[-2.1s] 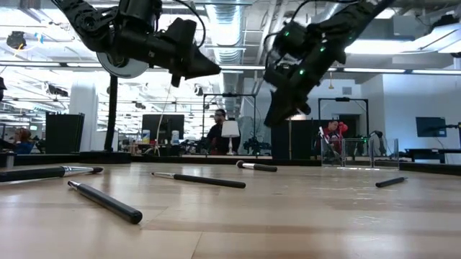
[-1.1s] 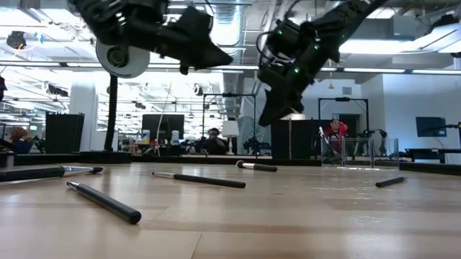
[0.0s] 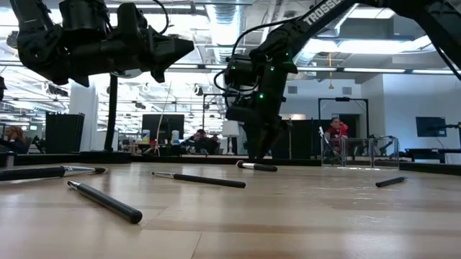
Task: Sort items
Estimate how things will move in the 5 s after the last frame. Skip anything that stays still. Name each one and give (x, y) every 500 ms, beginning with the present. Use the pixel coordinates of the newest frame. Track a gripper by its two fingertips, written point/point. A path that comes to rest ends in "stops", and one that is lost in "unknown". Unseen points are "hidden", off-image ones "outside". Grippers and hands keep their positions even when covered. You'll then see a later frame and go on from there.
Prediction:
black makeup brush with round fluffy head: (257, 166) (264, 166) (271, 167) (277, 167) (264, 109) (306, 96) (346, 94) (334, 104) (331, 112) (340, 106) (355, 110)
robot's right gripper: (251, 160)/(258, 160) (262, 167)/(269, 166) (274, 168)/(278, 167) (278, 177)/(280, 176) (262, 110)/(263, 110) (309, 95)/(311, 96) (343, 97)/(346, 98) (331, 104)/(334, 105) (328, 112)/(330, 113) (340, 109)/(342, 109) (374, 108)/(377, 107)

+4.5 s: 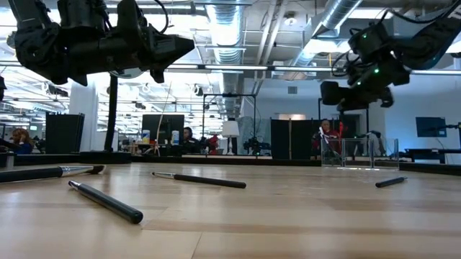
black makeup brush with round fluffy head: (340, 106) (355, 110) (369, 115) (381, 119) (380, 118) (377, 114) (381, 116) (382, 125) (381, 136) (379, 145) (378, 145)
robot's right gripper: (340, 109)/(342, 109) (374, 108)/(377, 107) (379, 117)/(383, 116) (379, 119)/(383, 118) (379, 119)/(383, 118) (372, 112)/(376, 112) (378, 115)/(383, 114) (379, 124)/(384, 123) (378, 130)/(385, 129) (365, 116)/(381, 114) (332, 98)/(341, 101)

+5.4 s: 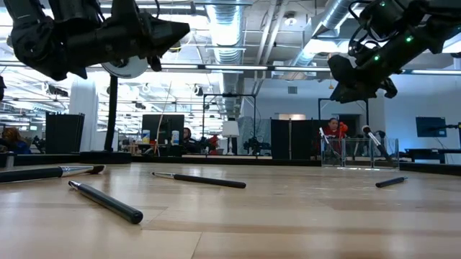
robot's left gripper: (190, 28)/(189, 26) (188, 24)/(188, 22) (188, 19)/(187, 17) (185, 11)/(185, 9) (182, 6)/(181, 4) (185, 28)/(184, 26) (191, 81)/(191, 79) (161, 111)/(161, 109) (95, 137)/(101, 135) (62, 151)/(78, 149) (74, 159)/(96, 153)

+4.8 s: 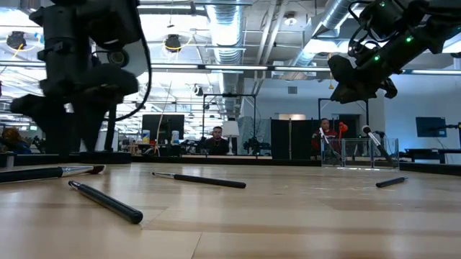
large black makeup brush with long silver ferrule: (48, 173) (44, 173) (42, 173) (37, 173) (32, 173) (33, 173) (35, 172) (35, 172) (61, 160) (127, 132) (206, 61)
robot's left gripper: (66, 158)/(89, 153) (61, 173)/(81, 171) (59, 174)/(79, 172) (54, 174)/(71, 173) (33, 178)/(45, 177) (30, 185)/(38, 185) (33, 185)/(36, 185) (35, 183)/(38, 183) (78, 164)/(81, 163) (128, 138)/(129, 137) (218, 62)/(219, 59)

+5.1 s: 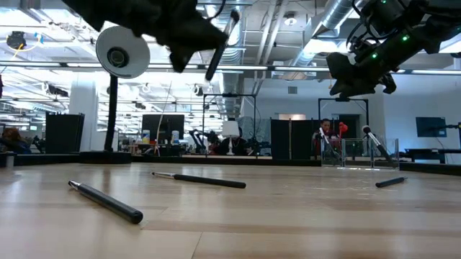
large black makeup brush with long silver ferrule: (223, 45) (235, 18) (237, 14) (242, 15) (247, 17) (251, 19) (251, 27) (251, 33) (251, 35) (250, 38) (291, 59)
robot's left gripper: (227, 44)/(227, 41) (238, 14)/(238, 11) (242, 7)/(241, 4) (251, 10)/(251, 7) (253, 9)/(253, 6) (253, 10)/(253, 8) (254, 18)/(253, 16) (253, 23)/(252, 20) (254, 23)/(253, 20) (254, 29)/(254, 23) (240, 4)/outside
robot's right gripper: (331, 94)/(339, 96) (317, 79)/(323, 84) (300, 14)/(298, 24) (274, 18)/(271, 34) (259, 10)/(256, 29) (250, 11)/(248, 29) (238, 19)/(237, 31) (244, 22)/(240, 38) (243, 30)/(241, 37) (243, 43)/(243, 45) (286, 68)/(287, 69)

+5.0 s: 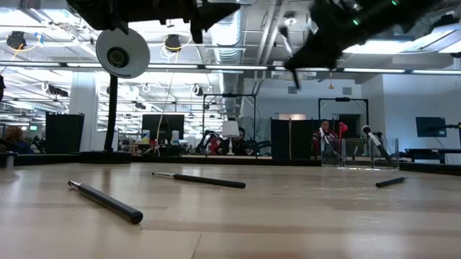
large black makeup brush with long silver ferrule: (291, 59) (347, 85) (375, 101) (376, 112) (376, 131) (374, 136) (376, 141) (377, 141) (378, 141) stops
robot's right gripper: (286, 68)/(287, 69) (351, 96)/(353, 97) (374, 109)/(377, 109) (373, 120)/(375, 120) (371, 134)/(375, 133) (368, 136)/(373, 136) (364, 139)/(376, 137) (363, 122)/(371, 122) (364, 132)/(375, 132) (372, 130)/(379, 130) (377, 131)/(380, 131)

